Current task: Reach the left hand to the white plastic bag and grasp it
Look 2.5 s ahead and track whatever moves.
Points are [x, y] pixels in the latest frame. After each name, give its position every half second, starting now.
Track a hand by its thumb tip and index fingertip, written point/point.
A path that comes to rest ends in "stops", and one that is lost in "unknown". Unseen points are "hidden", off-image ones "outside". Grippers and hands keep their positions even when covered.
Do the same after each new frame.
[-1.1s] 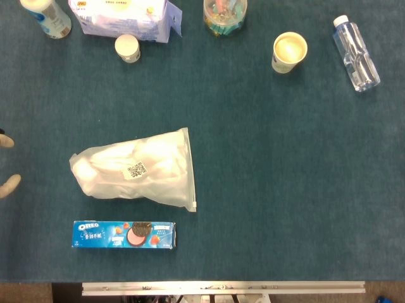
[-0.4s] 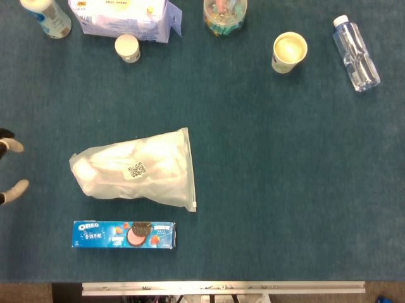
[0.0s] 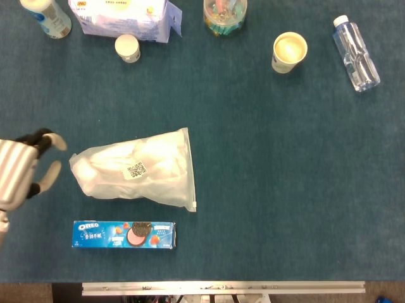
five-fingered robot hand: [58, 163]/[65, 148] [82, 172]/[95, 160] [98, 177]/[111, 165] [99, 192]/[110, 176] [102, 188]/[114, 173] [102, 190]/[116, 175]

